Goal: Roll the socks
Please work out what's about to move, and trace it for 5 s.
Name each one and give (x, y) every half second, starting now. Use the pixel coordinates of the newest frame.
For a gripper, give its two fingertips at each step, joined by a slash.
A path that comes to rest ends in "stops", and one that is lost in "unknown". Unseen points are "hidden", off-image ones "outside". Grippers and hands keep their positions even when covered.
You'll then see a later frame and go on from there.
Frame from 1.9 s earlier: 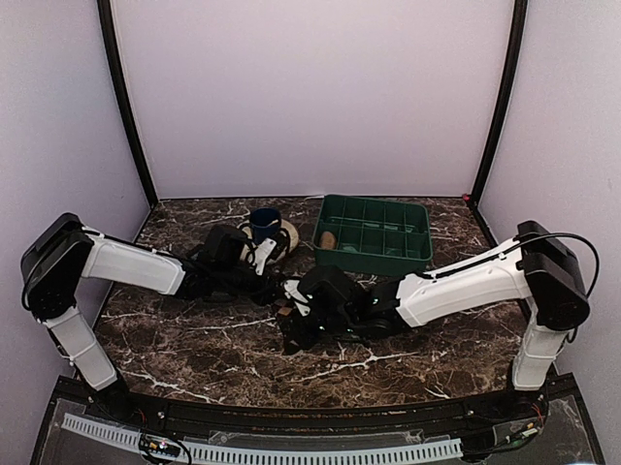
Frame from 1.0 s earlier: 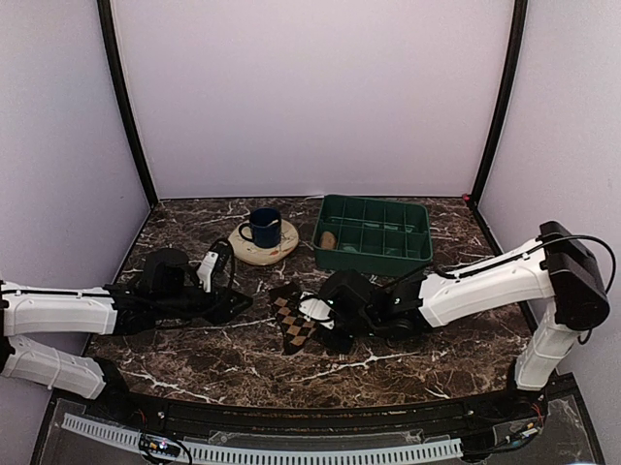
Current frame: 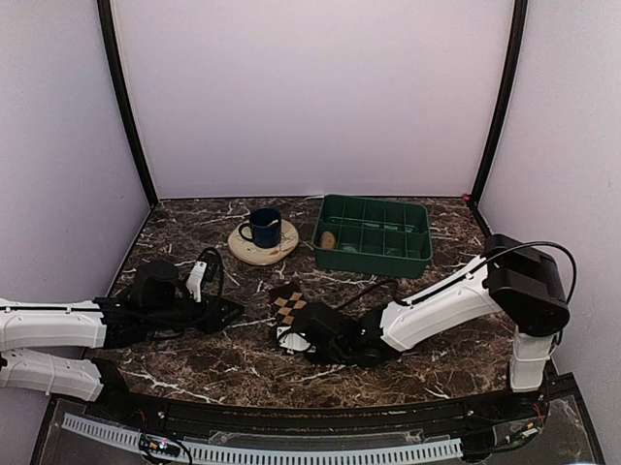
brown argyle sock: (291, 318) (290, 318) (284, 319) (283, 322) (280, 324) (279, 324) (279, 325) (279, 325) (277, 327) stops
robot's left gripper: (236, 307)/(244, 310) (235, 307)/(243, 309) (238, 318)/(247, 323) (250, 334)/(260, 342) (253, 340)/(263, 350) (258, 339)/(269, 351) (263, 338)/(272, 347) (267, 340)/(270, 343) (262, 340)/(263, 341) (257, 346)/(257, 346) (256, 346)/(257, 346)
robot's right gripper: (307, 341)/(308, 319) (306, 336)/(306, 334) (290, 325)/(290, 324) (293, 338)/(293, 336) (286, 338)/(286, 336) (285, 339)/(285, 338) (287, 342)/(287, 341) (284, 344)/(284, 343) (282, 348)/(284, 340) (291, 353)/(296, 342) (287, 341)/(292, 329)

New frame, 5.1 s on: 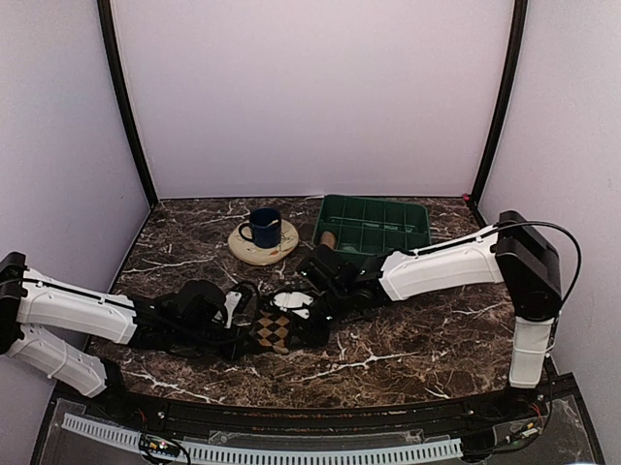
brown argyle sock: (273, 329) (270, 330) (267, 330) (263, 330) (262, 330) (261, 330) (258, 330) stops
robot's left gripper: (256, 345)/(257, 345) (244, 342)/(244, 342) (246, 347)/(247, 347) (246, 349)/(247, 349) (247, 350)/(247, 350) (246, 347)/(247, 347) (245, 349)/(246, 349) (236, 345)/(245, 339) (223, 328)/(230, 325) (222, 323)/(226, 323) (231, 336)/(237, 340)
robot's right gripper: (286, 345)/(290, 332) (284, 353)/(287, 339) (273, 349)/(275, 334) (262, 347)/(264, 333) (263, 355)/(264, 344) (263, 358)/(263, 349) (264, 353)/(264, 351) (261, 345)/(261, 345) stops

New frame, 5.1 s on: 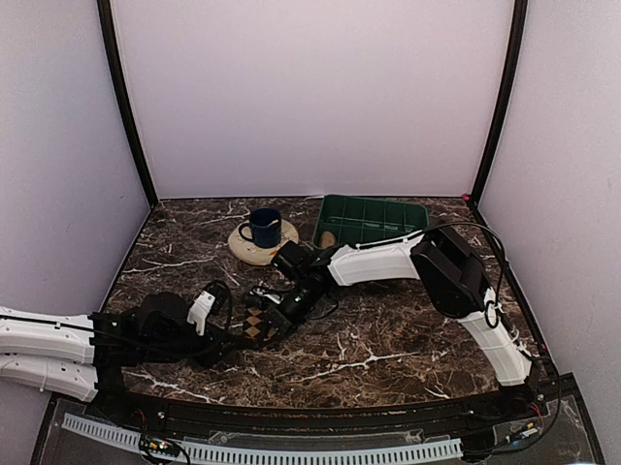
brown argyle sock: (256, 326) (260, 327) (263, 327) hidden hidden hidden hidden (294, 338) (297, 338) stops
robot's left gripper: (233, 337)/(240, 342) (244, 341)/(253, 350) (251, 341)/(260, 351) (253, 345)/(262, 355) (256, 349)/(264, 360) (263, 348)/(270, 357) (272, 351)/(274, 353) (280, 352)/(280, 353) (288, 358)/(288, 359) (292, 362)/(292, 362) (290, 363)/(290, 363)
robot's right gripper: (262, 344)/(262, 344) (262, 345)/(263, 345) (265, 346)/(265, 346) (270, 350)/(270, 350) (272, 350)/(272, 350) (274, 351)/(274, 351) (280, 348)/(280, 348) (284, 345)/(287, 345) (294, 338)/(297, 339) (303, 328)/(307, 329) (319, 327)/(324, 326)

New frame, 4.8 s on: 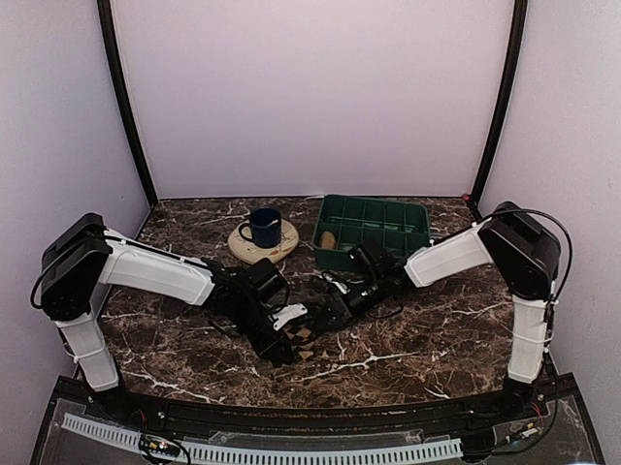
robot's left gripper: (291, 363)/(291, 363) (287, 364)/(287, 365) (286, 365)/(286, 365) (286, 366)/(286, 366) (286, 366)/(286, 366) (286, 366)/(286, 366) (285, 367)/(286, 367) (285, 365)/(287, 366) (271, 347)/(275, 348) (261, 317)/(267, 319) (256, 318)/(263, 322)
robot's right gripper: (314, 328)/(318, 328) (327, 329)/(332, 326) (319, 344)/(322, 336) (303, 372)/(305, 360) (303, 370)/(304, 355) (306, 372)/(306, 357) (302, 369)/(302, 358) (302, 363)/(302, 361) (302, 363)/(302, 361) (305, 358)/(306, 357) (308, 358)/(308, 357)

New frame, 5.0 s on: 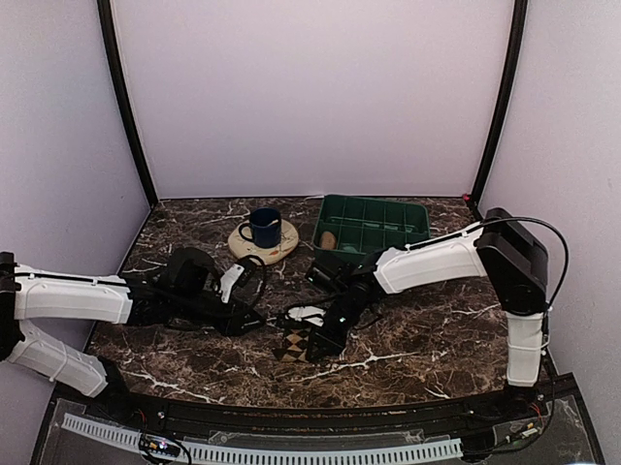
brown argyle sock: (295, 341) (300, 343) (302, 346) (304, 349) (306, 351) (307, 352) (308, 352) (310, 353) (313, 353) stops
robot's left gripper: (257, 318)/(265, 323) (273, 343)/(279, 353) (288, 351)/(293, 364) (291, 350)/(295, 365) (292, 359)/(295, 373) (293, 362)/(295, 373) (296, 368)/(296, 370) (298, 372)/(299, 374) (303, 374)/(303, 376) (303, 370)/(303, 372) (302, 369)/(303, 370)
robot's right gripper: (309, 358)/(309, 358) (313, 359)/(313, 358) (314, 362)/(314, 361) (316, 365)/(316, 365) (316, 365)/(316, 365) (316, 365)/(316, 365) (317, 368)/(318, 367) (321, 368)/(323, 365) (330, 362)/(333, 358) (336, 353)/(341, 349) (349, 343)/(356, 338)

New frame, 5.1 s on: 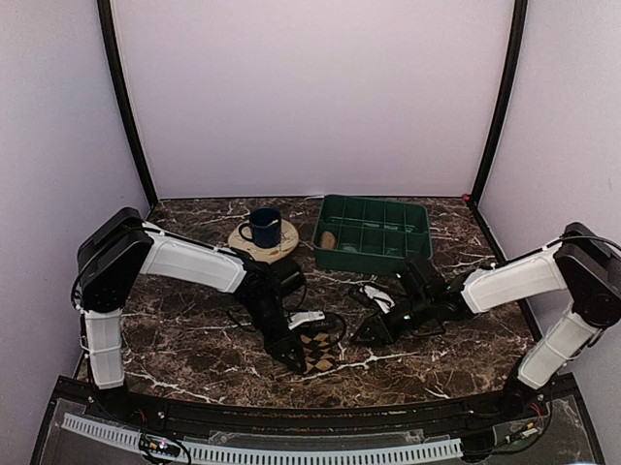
brown argyle sock: (316, 352) (316, 352) (316, 352) (316, 352) (316, 352) (315, 351) (313, 351) (309, 350) (305, 350) stops
robot's left gripper: (302, 369)/(302, 370) (302, 369)/(303, 370) (302, 369)/(302, 369) (302, 368)/(302, 369) (302, 368)/(302, 369) (302, 368)/(302, 369) (301, 367)/(302, 368) (289, 350)/(292, 352) (276, 328)/(280, 332) (278, 343)/(282, 350) (281, 347)/(286, 357)
robot's right gripper: (352, 340)/(359, 335) (345, 349)/(352, 337) (331, 379)/(337, 360) (323, 379)/(325, 359) (322, 377)/(323, 359) (320, 369)/(320, 357) (319, 366)/(320, 362) (319, 365)/(319, 362) stops

